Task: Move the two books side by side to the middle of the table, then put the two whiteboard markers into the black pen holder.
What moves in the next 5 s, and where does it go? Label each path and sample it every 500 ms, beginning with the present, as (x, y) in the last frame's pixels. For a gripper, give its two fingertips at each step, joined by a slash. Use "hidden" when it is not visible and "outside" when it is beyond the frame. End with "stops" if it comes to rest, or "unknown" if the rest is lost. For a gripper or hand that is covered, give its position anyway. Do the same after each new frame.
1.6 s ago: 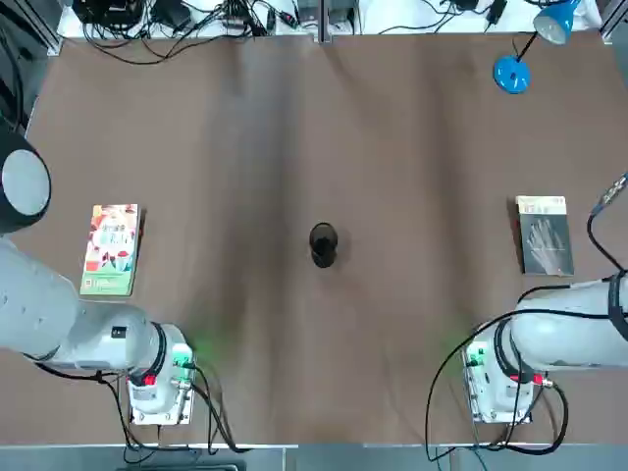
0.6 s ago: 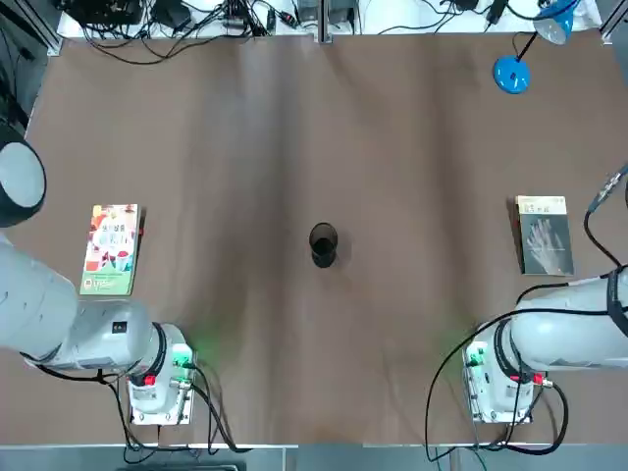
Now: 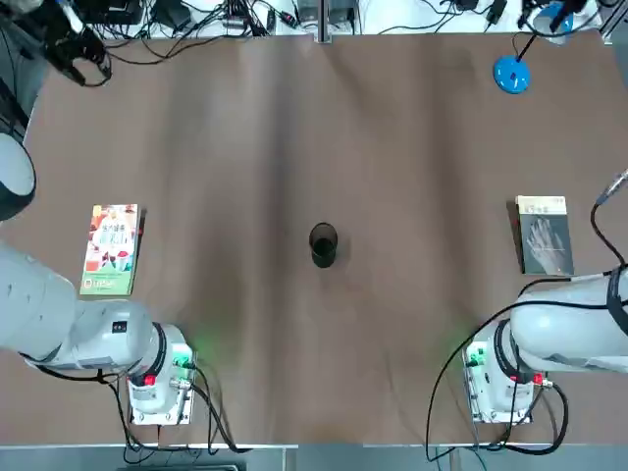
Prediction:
colorful green and pink book: (111, 249) (111, 249) (111, 249) (111, 249) (111, 249) (113, 251) (114, 249) (117, 231) (119, 213) (135, 187) (170, 150)
left gripper: (82, 82)/(107, 75) (82, 132)/(97, 126) (82, 183)/(86, 177) (80, 209)/(83, 204) (95, 218)/(98, 213) (101, 216)/(103, 212) (105, 211)/(107, 207) (104, 190)/(106, 186) (103, 169)/(105, 165) (118, 141)/(119, 137) (154, 102)/(156, 98)
right gripper: (520, 24)/(525, 27) (541, 75)/(545, 79) (562, 127)/(564, 131) (563, 171)/(564, 175) (559, 195)/(560, 200) (561, 191)/(562, 196) (564, 189)/(565, 194) (566, 190)/(567, 195) (569, 191)/(570, 197) (566, 193)/(567, 199) (555, 197)/(556, 201)

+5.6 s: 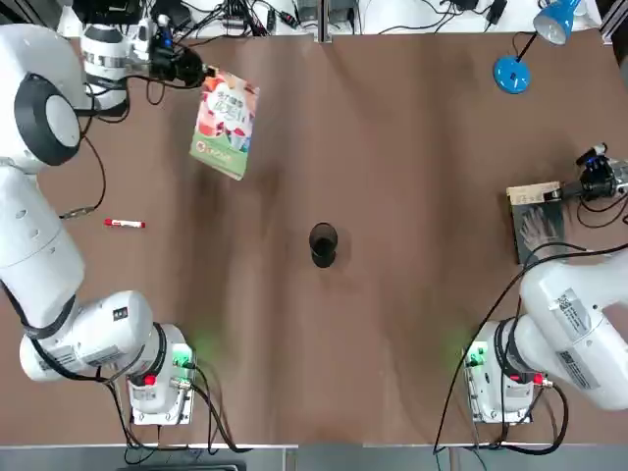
colorful green and pink book: (226, 124) (251, 130) (277, 136) (290, 143) (292, 148) stops
dark book with hand picture: (538, 224) (566, 200) (595, 176) (601, 128) (540, 75) (451, 64) (402, 85) (362, 105) (355, 120) (348, 135) (343, 145)
left gripper: (212, 75)/(214, 71) (238, 84)/(240, 80) (263, 93)/(265, 89) (276, 100)/(278, 97) (278, 106)/(282, 99) (265, 103)/(273, 92) (234, 90)/(245, 75) (201, 76)/(216, 60) (159, 63)/(181, 52) (116, 49)/(146, 44) (91, 41)/(126, 39)
right gripper: (544, 194)/(545, 198) (573, 166)/(574, 170) (602, 137)/(603, 142) (606, 88)/(608, 92) (544, 31)/(546, 36) (455, 20)/(457, 25) (409, 49)/(411, 53) (371, 75)/(373, 78) (362, 89)/(364, 93) (353, 103)/(355, 107) (351, 102)/(358, 111)

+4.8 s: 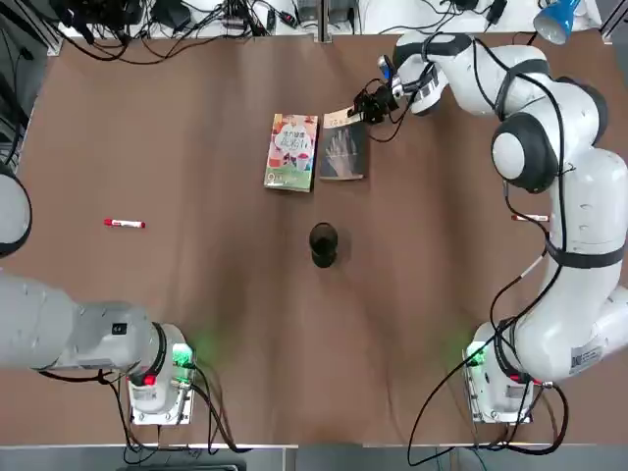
right gripper: (347, 112)/(349, 116) (357, 87)/(371, 103) (392, 80)/(409, 89) (437, 107)/(445, 113) (474, 135)/(477, 138) (499, 162)/(504, 166) (539, 164)/(542, 186) (553, 180)/(558, 208) (549, 196)/(555, 222) (545, 205)/(551, 228) (545, 207)/(549, 223)

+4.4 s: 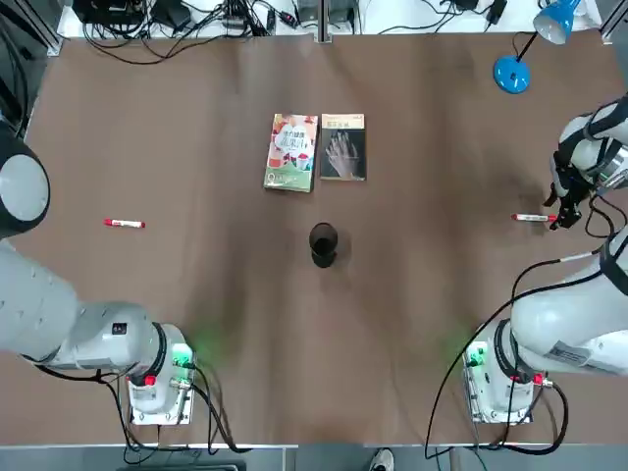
red and white whiteboard marker: (534, 218) (533, 215) (532, 212) (523, 206) (481, 186) (417, 157) (365, 131) (353, 150) hidden (339, 200) (339, 212)
left gripper: outside outside outside outside (77, 49)/(110, 40) (85, 109)/(114, 94) (96, 156)/(121, 135) (109, 178)/(132, 155) (120, 194)/(138, 170) (123, 200)/(139, 174) (120, 210)/(134, 183)
right gripper: (545, 205)/(551, 229) (545, 206)/(549, 224) (545, 208)/(547, 220) (536, 206)/(536, 212) (493, 188)/(493, 195) (431, 160)/(431, 166) (383, 132)/(381, 140) (371, 147)/(370, 155) (351, 169)/(351, 177) (351, 189)/(351, 197) (351, 206)/(351, 213)

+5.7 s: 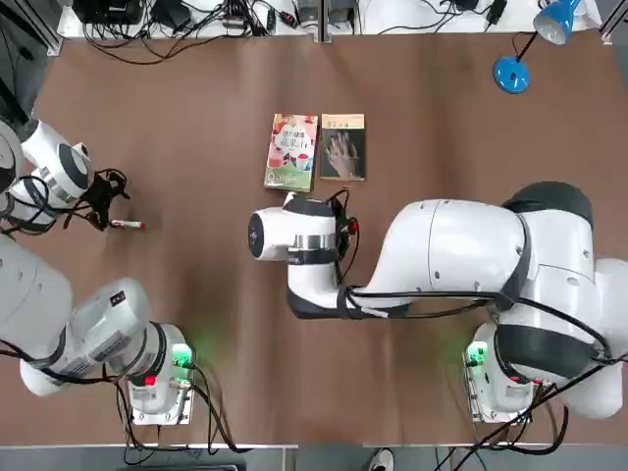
red and white whiteboard marker: (125, 224) (125, 224) (126, 218) (126, 174) (142, 127) (176, 123) (208, 136) (224, 124) (230, 93) (235, 96) (240, 121)
red and white whiteboard marker: (339, 231) (337, 242) (332, 241) (331, 238) hidden (322, 249) stops
left gripper: (115, 228)/(129, 198) (117, 235)/(129, 209) (116, 218)/(119, 211) (116, 172)/(120, 166) (132, 125)/(136, 119) (166, 117)/(171, 113) (198, 130)/(203, 126) (214, 116)/(219, 112) (219, 85)/(224, 81) (224, 87)/(229, 83) (230, 110)/(235, 107)
right gripper: (348, 224)/(348, 232) (345, 236)/(345, 244) (341, 235)/(341, 242) (336, 215)/(339, 227) (332, 168)/(341, 186) (348, 122)/(356, 143) (399, 81)/(405, 97) (465, 34)/(473, 44) outside outside outside

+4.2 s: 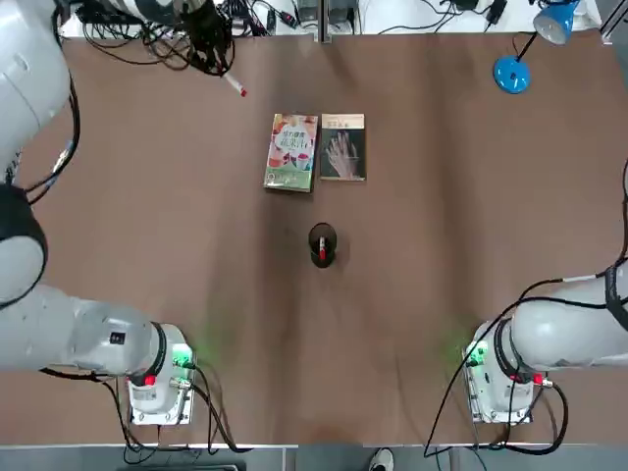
red and white whiteboard marker: (232, 80) (237, 106) (242, 132) (249, 162) (261, 202) (268, 232) (279, 235) (293, 223) hidden hidden hidden
left gripper: (220, 73)/(225, 69) (226, 96)/(231, 93) (232, 120)/(238, 116) (240, 148)/(246, 145) (254, 193)/(261, 190) (264, 228)/(270, 226) (274, 233)/(281, 230) (289, 219)/(296, 216) (300, 222)/(307, 219) (309, 235)/(316, 233) (315, 242)/(322, 240)

